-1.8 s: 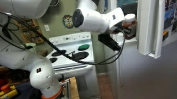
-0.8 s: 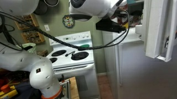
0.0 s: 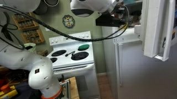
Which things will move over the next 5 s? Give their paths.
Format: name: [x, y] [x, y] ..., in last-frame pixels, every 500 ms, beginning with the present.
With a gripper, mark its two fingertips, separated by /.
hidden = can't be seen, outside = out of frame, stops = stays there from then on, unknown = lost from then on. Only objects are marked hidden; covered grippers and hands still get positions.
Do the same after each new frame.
honey bottle with white cap: [119, 9] [117, 1] hidden hidden hidden hidden hidden hidden hidden hidden hidden
gripper: [121, 14]/[115, 14] [122, 2]/[115, 4] outside outside outside outside outside outside outside [126, 5]/[121, 7] [131, 11]/[125, 12]

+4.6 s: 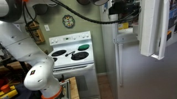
white freezer door with photos: [157, 27] [160, 28] [164, 29] [166, 30] [165, 29] [164, 29] [164, 29] stops
gripper: [127, 7]/[122, 8] [132, 11]/[126, 12] [140, 12]/[133, 12] [138, 8]/[131, 9] [130, 9]/[124, 9] [131, 13]/[126, 13] [132, 16]/[127, 16] [132, 17]/[127, 16] [130, 21]/[126, 21] [130, 24]/[125, 24] [129, 26]/[124, 26]

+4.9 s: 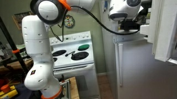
white freezer door with photos: [163, 29] [163, 29] [164, 29] [165, 30] [167, 30] [170, 30] [173, 30] [176, 31] [176, 32] [176, 31] [174, 31]
gripper: [129, 25]/[125, 25] [131, 25]/[124, 25] [134, 21]/[124, 22] [136, 21]/[126, 22] [137, 21]/[126, 22] [139, 21]/[127, 22] [143, 20]/[130, 21] [144, 18]/[130, 19] [146, 11]/[129, 14] [138, 9]/[121, 11] [134, 10]/[117, 11]

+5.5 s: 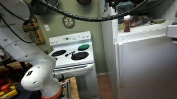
white freezer door with photos: [173, 30] [172, 29] [171, 28] [170, 28] [169, 28] [169, 27] [168, 27] [163, 25] [157, 23] [150, 22] [147, 20]
gripper: [133, 10]/[116, 12] [132, 3]/[112, 6] [130, 0]/[108, 4] outside outside outside outside outside outside outside outside

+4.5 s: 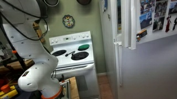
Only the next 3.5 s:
white freezer door with photos: [150, 21] [147, 20] [146, 19] stops

